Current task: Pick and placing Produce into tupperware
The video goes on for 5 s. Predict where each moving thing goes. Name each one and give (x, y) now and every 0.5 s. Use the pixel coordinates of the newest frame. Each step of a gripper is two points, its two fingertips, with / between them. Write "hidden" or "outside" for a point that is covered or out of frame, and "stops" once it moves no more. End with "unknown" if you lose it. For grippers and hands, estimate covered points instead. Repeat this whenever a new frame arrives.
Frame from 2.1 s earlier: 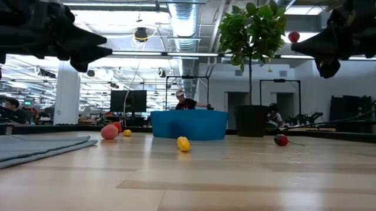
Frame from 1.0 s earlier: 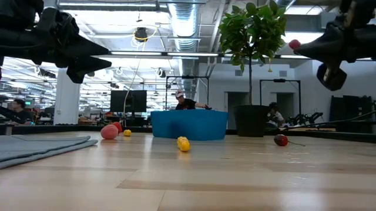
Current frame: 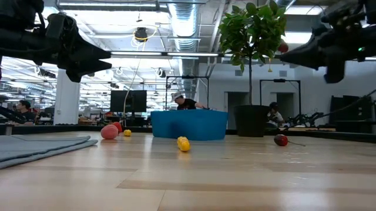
red cherry with stem: (283, 48) (262, 37) (220, 43) (198, 80) hidden hidden hidden hidden hidden hidden hidden
robot's left gripper: (111, 66)/(110, 58) (109, 76)/(109, 69) (106, 86)/(107, 79) (104, 90)/(105, 83) (104, 90)/(105, 81) (104, 90)/(105, 82) (104, 89)/(105, 81) (107, 81)/(106, 73) (111, 70)/(108, 61) (118, 73)/(116, 65) (124, 82)/(122, 74)
robot's right gripper: (281, 58)/(281, 57) (264, 52)/(264, 52) (220, 46)/(221, 46) (201, 89)/(201, 89) (198, 112)/(199, 112) (192, 85)/(193, 85) (225, 17)/(225, 19) (278, 5)/(276, 9) (314, 7)/(309, 10) (292, 40)/(290, 42) (280, 54)/(278, 55)

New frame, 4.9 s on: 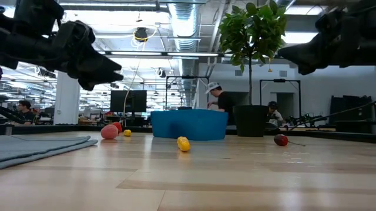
pink round fruit: (109, 132) (109, 132) (109, 132) (106, 132) (100, 132) (100, 132) (107, 129) (118, 124) (137, 84) (122, 21) hidden
robot's left gripper: (124, 77)/(121, 69) (134, 93)/(134, 90) (114, 104)/(115, 104) (109, 125)/(111, 125) (106, 130)/(107, 131) (99, 132)/(100, 133) (100, 132)/(100, 133) (113, 127)/(112, 128) (148, 84)/(147, 83) (128, 16)/(127, 12) outside
robot's right gripper: (280, 52)/(279, 53) (277, 69)/(277, 70) (279, 61)/(278, 63) (279, 60)/(278, 61) (279, 61)/(278, 63) (279, 61)/(278, 63) (279, 61)/(278, 63) (280, 62)/(278, 64) (280, 64)/(279, 66) (280, 68)/(279, 70) (282, 75)/(280, 76)

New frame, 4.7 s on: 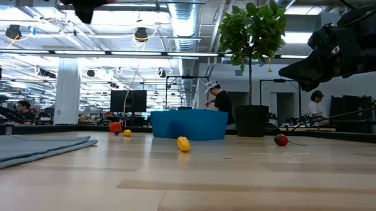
pink round fruit: (109, 0) hidden hidden hidden (129, 3) (134, 18) (139, 32) (153, 64) (170, 91) (181, 100) hidden
robot's left gripper: outside outside outside outside/(132, 6) (128, 5)/(130, 6) (130, 30)/(132, 23) (136, 35)/(138, 26) (153, 73)/(157, 70) (172, 92)/(175, 90) (184, 98)/(188, 94) (186, 73)/(189, 65)
robot's right gripper: (281, 71)/(280, 73) (282, 75)/(280, 76) (282, 75)/(280, 76) (282, 75)/(280, 76) (282, 75)/(280, 76) (281, 73)/(280, 75) (282, 74)/(280, 75) (282, 74)/(280, 76) (282, 75)/(281, 77) (283, 80)/(282, 82) (284, 80)/(283, 82)

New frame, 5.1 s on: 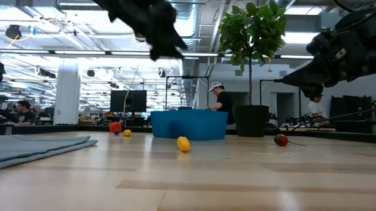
robot's left gripper: (184, 58)/(186, 50) (147, 15)/(145, 4) (118, 11)/outside (98, 26)/(84, 16) (91, 35)/(78, 26) (89, 40)/(75, 32) stops
robot's right gripper: (285, 79)/(284, 81) (288, 71)/(286, 73) (290, 53)/(288, 55) (287, 54)/(285, 56) (286, 81)/(282, 84) (298, 111)/(294, 112) (302, 132)/(297, 132) (299, 143)/(293, 142) (295, 141)/(291, 141) (293, 141)/(293, 141) (281, 133)/(280, 133)

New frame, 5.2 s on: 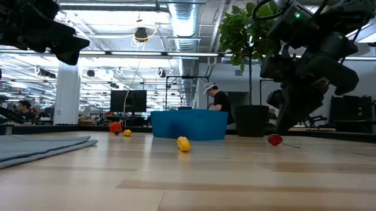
dark red cherry with stem: (275, 139) (273, 139) (271, 139) (270, 139) (270, 139) (265, 138) (243, 102) (248, 54) (269, 31) (278, 25) (280, 27)
robot's left gripper: (88, 43)/(74, 33) (88, 42)/(74, 32) (88, 42)/(74, 32) (88, 42)/(74, 32) (87, 44)/(73, 34) (87, 46)/(73, 36) (87, 43)/(74, 33) (89, 37)/(76, 26) (91, 30)/(79, 20) (94, 39)/(84, 30) (96, 43)/(89, 35)
robot's right gripper: (279, 131)/(278, 131) (283, 132)/(280, 134) (282, 136)/(284, 138) (285, 138)/(286, 139) (284, 149)/(284, 148) (279, 149)/(279, 149) (253, 109)/(253, 109) (251, 62)/(251, 62) (273, 37)/(273, 37) (279, 38)/(279, 38) (290, 27)/(290, 27)

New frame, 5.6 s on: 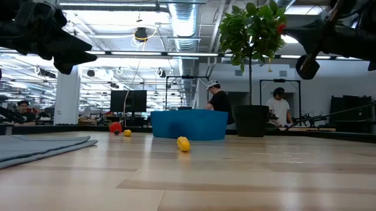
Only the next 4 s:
dark red cherry with stem: (282, 29) (276, 36) (270, 42) (264, 49) (227, 66) (206, 76) hidden hidden hidden
robot's left gripper: (96, 58)/(91, 49) (96, 61)/(90, 54) (96, 61)/(90, 55) (95, 61)/(90, 55) (95, 61)/(89, 54) (94, 61)/(89, 53) (94, 66)/(90, 57) (96, 62)/(92, 53) (96, 41)/(88, 31)
robot's right gripper: (283, 31)/(283, 31) (279, 48)/(279, 48) (279, 63)/(279, 63) (266, 55)/(266, 55) (228, 58)/(228, 58) (203, 96)/(203, 96) (193, 107)/(196, 108) (198, 55)/(199, 59) outside/(258, 3)

